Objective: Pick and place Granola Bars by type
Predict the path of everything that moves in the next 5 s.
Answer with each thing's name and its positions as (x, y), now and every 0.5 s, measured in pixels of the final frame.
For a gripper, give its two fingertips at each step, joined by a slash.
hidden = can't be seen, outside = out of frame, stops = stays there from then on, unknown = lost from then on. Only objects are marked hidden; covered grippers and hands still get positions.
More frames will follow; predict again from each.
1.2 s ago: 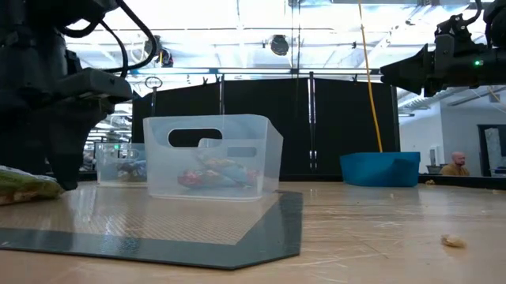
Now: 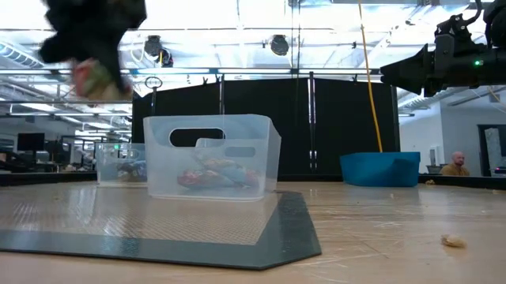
green and red granola bar: (101, 81) (190, 65) (226, 96) (232, 144) (235, 148) (235, 149) (234, 150) (242, 173) (244, 177) stops
robot's left gripper: (122, 93)/(122, 93) (204, 62)/(204, 62) (240, 95)/(241, 95) (257, 134)/(257, 134) (257, 141)/(258, 140) (256, 141)/(257, 140) (256, 140)/(257, 140) (255, 135)/(260, 130) (231, 32)/(233, 24) (159, 34)/(160, 30) (125, 60)/(123, 55)

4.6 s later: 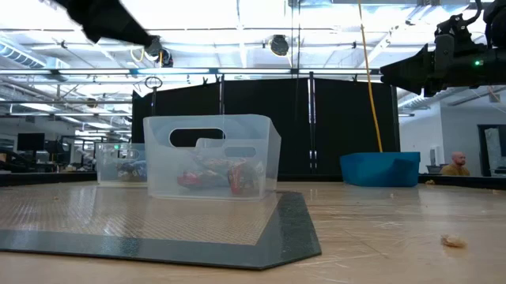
robot's left gripper: (152, 41)/(153, 36) (122, 61)/(120, 55) (111, 55)/(106, 49) (115, 73)/(109, 68) (120, 77)/(116, 73) stops

